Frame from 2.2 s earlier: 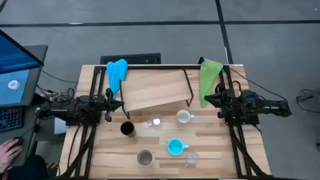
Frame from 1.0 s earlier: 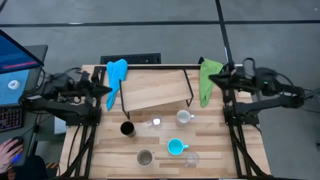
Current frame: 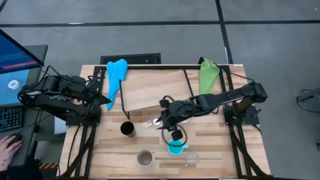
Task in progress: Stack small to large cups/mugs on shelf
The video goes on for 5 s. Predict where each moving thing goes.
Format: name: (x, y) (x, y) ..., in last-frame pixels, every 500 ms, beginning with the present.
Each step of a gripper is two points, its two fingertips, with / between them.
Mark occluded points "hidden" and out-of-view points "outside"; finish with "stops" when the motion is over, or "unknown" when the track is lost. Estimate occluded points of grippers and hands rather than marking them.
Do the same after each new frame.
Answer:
black cup: (128, 129) (128, 129) (128, 129) (128, 130) (128, 132) (131, 124) (136, 103) (147, 88) (157, 75) (161, 74) (164, 75)
robot's left gripper: (112, 102)/(112, 102) (112, 123)/(112, 123) (118, 122)/(121, 124) (120, 123)/(124, 126) (123, 128)/(123, 128) (121, 122)/(121, 122) (130, 93)/(130, 93) (142, 76)/(142, 76) (150, 73)/(150, 73) (157, 76)/(157, 76) (159, 75)/(159, 75)
robot's right gripper: (158, 130)/(156, 123) (161, 135)/(158, 128) (165, 135)/(162, 127) (166, 134)/(163, 127) (166, 134)/(163, 127) (165, 134)/(162, 126) (157, 112)/(156, 104) (158, 90)/(161, 82) (158, 86)/(161, 78) (159, 82)/(163, 76) (160, 80)/(164, 73)

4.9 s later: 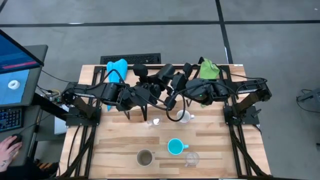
black cup: (165, 75) (161, 74) (158, 74) (158, 80) (161, 78) (173, 69) (177, 65) (183, 71) (245, 127) (219, 137) (173, 112)
robot's left gripper: (159, 75)/(159, 75) (160, 72)/(160, 72) (162, 73)/(162, 73) (164, 73)/(164, 73) (142, 48)/(142, 48) (123, 61)/(123, 61) (129, 66)/(129, 66) (129, 66)/(129, 66) (131, 69)/(131, 69) (132, 71)/(132, 71) (132, 75)/(132, 75)
robot's right gripper: (160, 81)/(164, 74) (161, 75)/(165, 70) (163, 72)/(164, 71) (162, 74)/(162, 74) (168, 72)/(168, 72) (187, 63)/(187, 63) (173, 62)/(173, 62) (204, 67)/(204, 67) (252, 107)/(252, 107) (225, 117)/(225, 117) (176, 94)/(176, 94)

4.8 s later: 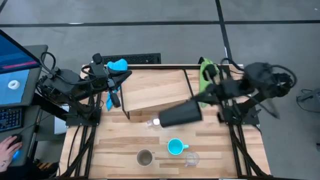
black cup: (181, 114) (162, 109) (163, 108) (166, 92) (174, 82) (182, 73) stops
robot's left gripper: (132, 72)/(132, 72) (136, 76)/(136, 76) (150, 76)/(150, 76) (137, 79)/(137, 79) (135, 78)/(135, 78) (134, 77)/(134, 77) (134, 77)/(134, 77) (134, 77)/(134, 77) (134, 77)/(134, 77) (134, 77)/(134, 77) (136, 90)/(136, 90)
robot's right gripper: (190, 100)/(190, 100) (167, 98)/(167, 97) (168, 96)/(168, 96) (169, 78)/(169, 78) (176, 70)/(176, 70) (186, 64)/(186, 64) (184, 66)/(184, 65) (182, 65)/(183, 64) (181, 66)/(184, 63) (181, 64)/(185, 60) (185, 70)/(188, 65)

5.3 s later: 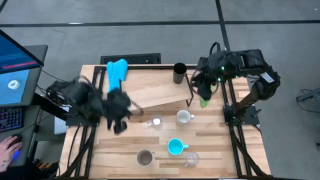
tall light grey cup: (145, 157) (145, 157) (145, 157) (145, 157) (148, 157) (153, 154) (159, 151) (161, 150) (162, 151) (162, 151) (161, 149)
robot's left gripper: (132, 116)/(132, 116) (133, 147)/(135, 152) (137, 149)/(142, 156) (135, 150)/(139, 156) (139, 154)/(139, 154) (145, 148)/(145, 148) (151, 142)/(151, 142) (151, 142)/(151, 142) (156, 140)/(156, 140) (158, 139)/(158, 139) (157, 137)/(157, 137)
robot's right gripper: (190, 85)/(192, 80) (187, 110)/(189, 103) (189, 126)/(189, 118) (195, 136)/(195, 128) (196, 137)/(196, 130) (200, 151)/(198, 143) (179, 169)/(174, 150) (171, 158)/(167, 139) (170, 158)/(165, 139) (167, 160)/(162, 141) (166, 158)/(162, 142)

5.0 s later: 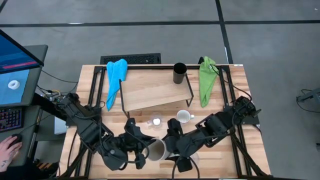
tall light grey cup: (161, 149) (163, 143) (166, 138) (168, 133) (178, 143) (195, 154) (213, 165) (218, 169) (188, 143) (194, 115) (203, 99)
robot's left gripper: (157, 137)/(157, 137) (148, 124)/(149, 127) (142, 121)/(143, 125) (141, 126)/(142, 129) (141, 123)/(142, 127) (140, 117)/(141, 120) (140, 117)/(141, 120) (140, 120)/(141, 123) (141, 119)/(142, 122) (140, 116)/(141, 119) (140, 115)/(141, 118)
robot's right gripper: (166, 158)/(162, 142) (166, 162)/(162, 145) (169, 146)/(167, 129) (172, 132)/(171, 122) (168, 146)/(172, 127) (229, 166)/(210, 135) outside/(248, 179) outside/(197, 162) (184, 139)/(188, 124) (181, 127)/(187, 111) (205, 94)/(215, 79)

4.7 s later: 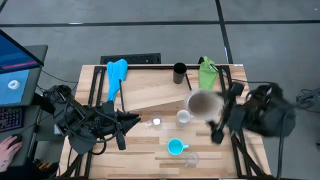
tall light grey cup: (202, 105) (204, 96) (203, 90) (195, 91) (188, 93) (188, 89) (188, 88) (187, 89) (187, 89) (186, 87) (185, 85)
robot's right gripper: (194, 113)/(202, 93) (203, 97)/(213, 83) (193, 97)/(204, 88) (190, 93)/(201, 88) (176, 103)/(184, 94) (183, 97)/(188, 86) (180, 95)/(186, 85) (182, 92)/(189, 84) (182, 94)/(189, 86) (182, 95)/(189, 86) (182, 93)/(191, 84)

